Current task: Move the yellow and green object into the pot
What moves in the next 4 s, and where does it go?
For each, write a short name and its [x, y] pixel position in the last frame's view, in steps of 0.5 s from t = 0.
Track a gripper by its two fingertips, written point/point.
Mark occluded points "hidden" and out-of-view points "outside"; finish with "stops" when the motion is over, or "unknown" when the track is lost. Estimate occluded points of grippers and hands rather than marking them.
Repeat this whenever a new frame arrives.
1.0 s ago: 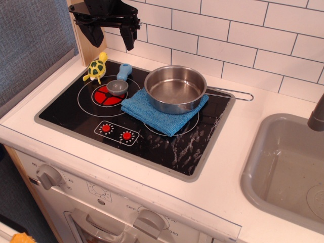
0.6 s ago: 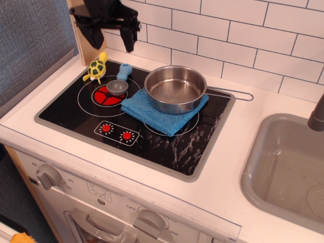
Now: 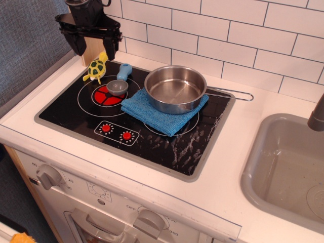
yellow and green toy turtle: [97, 68] [97, 68] [93, 68] [95, 70] [109, 57] [152, 53] [180, 74] [175, 92] [177, 99]
black robot gripper: [80, 55]/[111, 59] [79, 67]/[108, 70] [85, 72]/[103, 75] [86, 74]/[105, 76] [101, 60]/[120, 63] [142, 56]/[163, 61] [170, 78]/[191, 84] [165, 96]/[186, 102] [160, 100]/[190, 106]

